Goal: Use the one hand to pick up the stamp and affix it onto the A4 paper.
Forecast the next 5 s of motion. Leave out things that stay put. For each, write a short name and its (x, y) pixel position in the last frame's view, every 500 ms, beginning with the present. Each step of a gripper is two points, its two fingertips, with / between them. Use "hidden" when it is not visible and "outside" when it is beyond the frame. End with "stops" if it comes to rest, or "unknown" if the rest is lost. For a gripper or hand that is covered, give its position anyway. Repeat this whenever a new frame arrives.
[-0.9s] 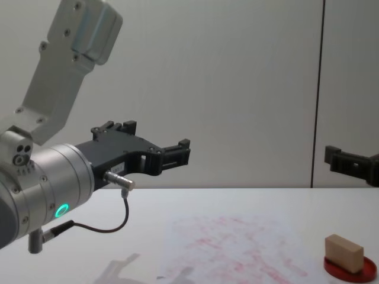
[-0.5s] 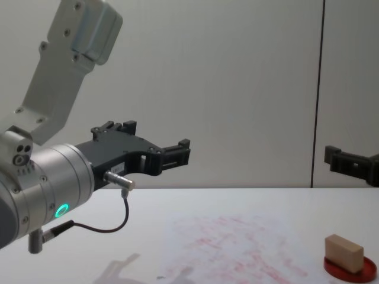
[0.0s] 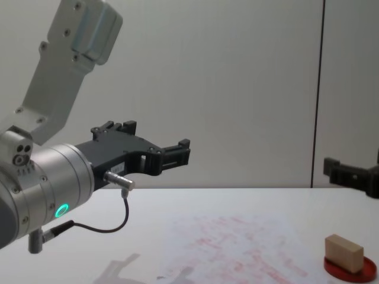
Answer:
wooden block stamp: (344, 254) (344, 254) (344, 254) (344, 254) (344, 254) (345, 247) (329, 233) (303, 238) (293, 258) (291, 265) (294, 259)
right gripper: (329, 166)/(378, 155) (333, 208)/(378, 194) (326, 234)/(371, 218) (320, 257)/(361, 239) (328, 252)/(351, 241) (335, 240)/(350, 232) (321, 226)/(335, 219) (296, 229)/(311, 223) (286, 247)/(300, 241) (283, 254)/(297, 248) (287, 249)/(301, 243)

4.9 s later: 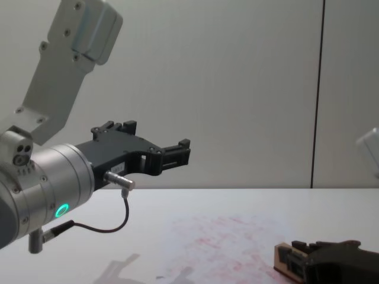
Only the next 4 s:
wooden block stamp: (291, 264) (308, 238) (327, 226) (340, 235) (344, 241) (342, 243) stops
right gripper: (283, 254)/(297, 248) (300, 229)/(315, 223) (319, 217)/(333, 212) (331, 226)/(346, 221) (334, 234)/(351, 228) (330, 241)/(353, 234) (326, 248)/(355, 239) (320, 214)/(359, 203) (316, 194)/(361, 182)

